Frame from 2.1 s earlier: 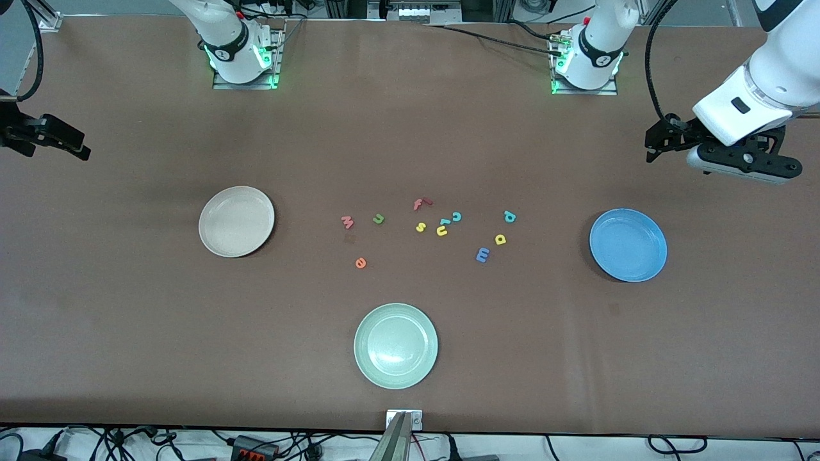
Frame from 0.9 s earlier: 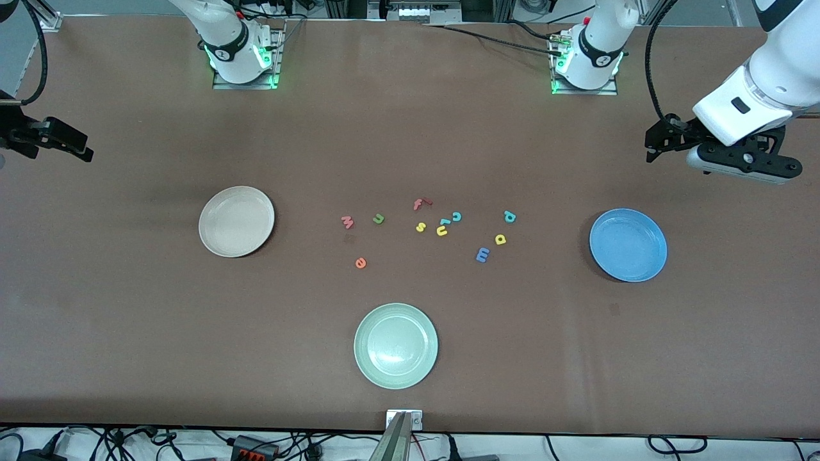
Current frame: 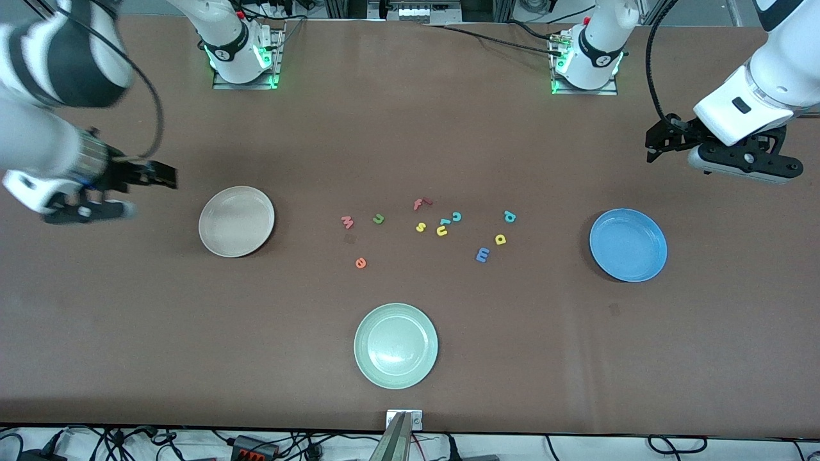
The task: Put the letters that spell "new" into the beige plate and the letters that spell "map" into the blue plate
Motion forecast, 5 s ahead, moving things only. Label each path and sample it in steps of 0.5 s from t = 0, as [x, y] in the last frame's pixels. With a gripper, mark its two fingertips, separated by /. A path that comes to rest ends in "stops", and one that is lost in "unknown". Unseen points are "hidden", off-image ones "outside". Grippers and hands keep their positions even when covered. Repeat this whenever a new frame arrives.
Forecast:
red letter w: [347, 222] [347, 222] [347, 222] [347, 222] hidden hidden hidden hidden [240, 227] hidden hidden
robot's left gripper: [650, 158]/[702, 169] [650, 158]/[702, 169] [651, 159]/[703, 168] [639, 161]/[687, 170] [585, 187]/[628, 200] [532, 222]/[569, 237] [482, 235]/[513, 250] [465, 239]/[492, 253] [473, 250]/[488, 258] [499, 253]/[508, 257] [586, 235]/[597, 237]
robot's right gripper: [130, 189]/[174, 185] [233, 220]/[271, 213] [304, 221]/[337, 213] [326, 224]/[357, 217] [332, 222]/[356, 216] [339, 221]/[350, 218] [335, 225]/[345, 222] [243, 229]/[254, 230] [233, 217]/[243, 218] [232, 229]/[259, 230] [294, 235]/[331, 230]

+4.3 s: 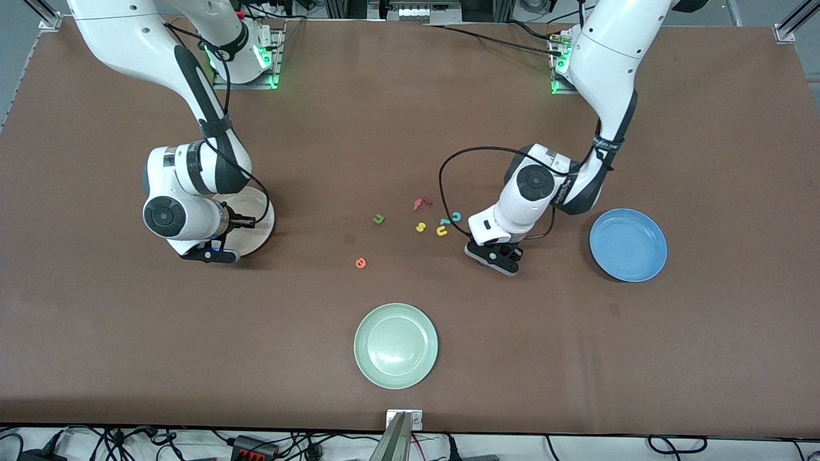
robot's left gripper: [483, 256]/[491, 261] [540, 238]/[550, 241] [605, 236]/[615, 237] [596, 239]/[617, 242] [541, 230]/[576, 238] [493, 237]/[527, 237] [489, 236]/[509, 236] [491, 241]/[507, 240] [499, 240]/[508, 239] [563, 222]/[574, 222] [619, 223]/[630, 224]
robot's right gripper: [231, 221]/[247, 223] [261, 234]/[298, 231] [325, 234]/[361, 230] [350, 225]/[384, 225] [360, 219]/[385, 227] [363, 218]/[383, 233] [371, 215]/[387, 227] [371, 213]/[386, 225] [376, 217]/[383, 222] [369, 220]/[376, 225] [292, 226]/[301, 229]

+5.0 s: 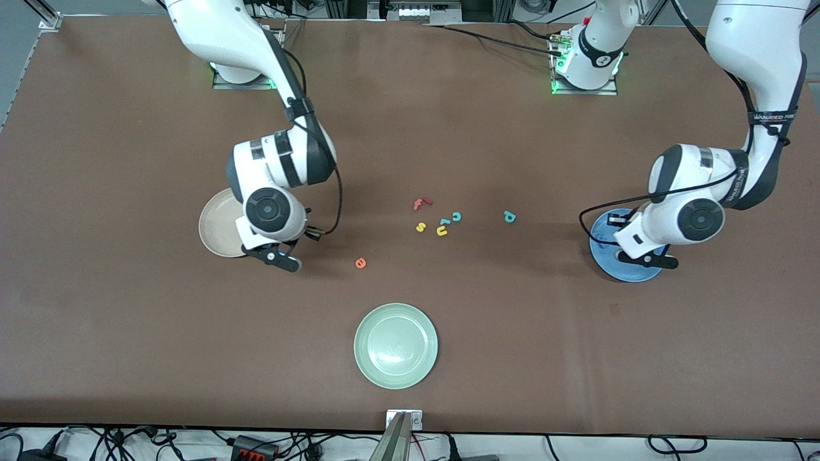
robot's left gripper: [619, 223]/[629, 224] [612, 220]/[636, 224] [551, 209]/[586, 212] [503, 219]/[533, 207] [497, 223]/[515, 209] [503, 222]/[514, 212] [507, 220]/[515, 215] [541, 216]/[551, 212] [614, 232]/[626, 232] [634, 240]/[645, 241] [620, 238]/[642, 241]
robot's right gripper: [293, 226]/[303, 230] [237, 225]/[247, 227] [228, 225]/[237, 227] [225, 225]/[236, 227] [216, 235]/[250, 239] [274, 261]/[310, 257] [324, 272]/[357, 258] [343, 272]/[366, 252] [350, 276]/[368, 260] [352, 274]/[368, 260] [351, 269]/[367, 256]

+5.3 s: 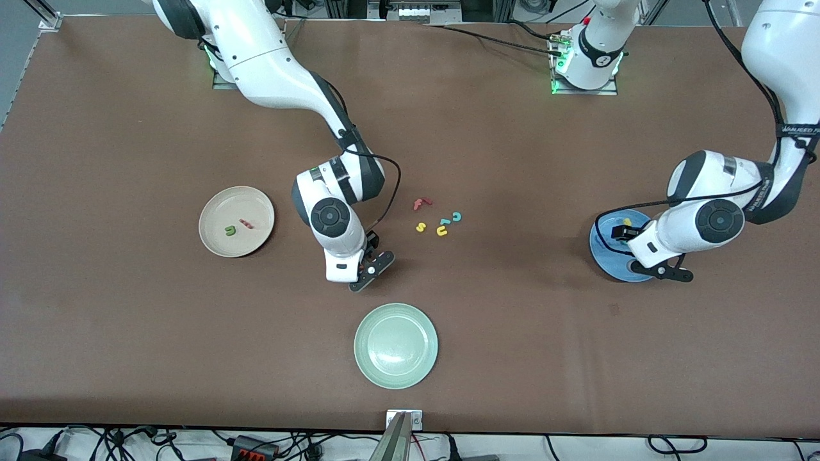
robot's left gripper: [620, 237]/[656, 243] [630, 235]/[671, 242] [644, 212]/[691, 220] [660, 182]/[710, 192] [661, 162]/[710, 173] [662, 150]/[714, 161] [662, 158]/[714, 166] [663, 161]/[716, 169] [661, 164]/[715, 173] stops
robot's right gripper: [351, 269]/[367, 256] [355, 266]/[362, 260] [334, 266]/[343, 260] [259, 236]/[269, 232] [242, 214]/[252, 212] [236, 216]/[246, 214] [227, 223]/[253, 218] [203, 232]/[240, 225] [172, 239]/[213, 234] [191, 236]/[233, 235] [67, 201]/[116, 204]

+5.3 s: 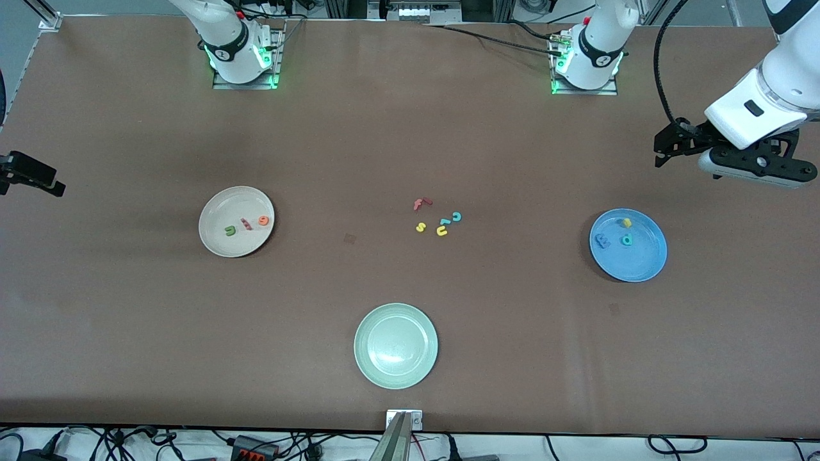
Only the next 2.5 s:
robot's right gripper: [11, 191]/[63, 192] [36, 175]/[84, 177] [41, 163]/[89, 165] stops

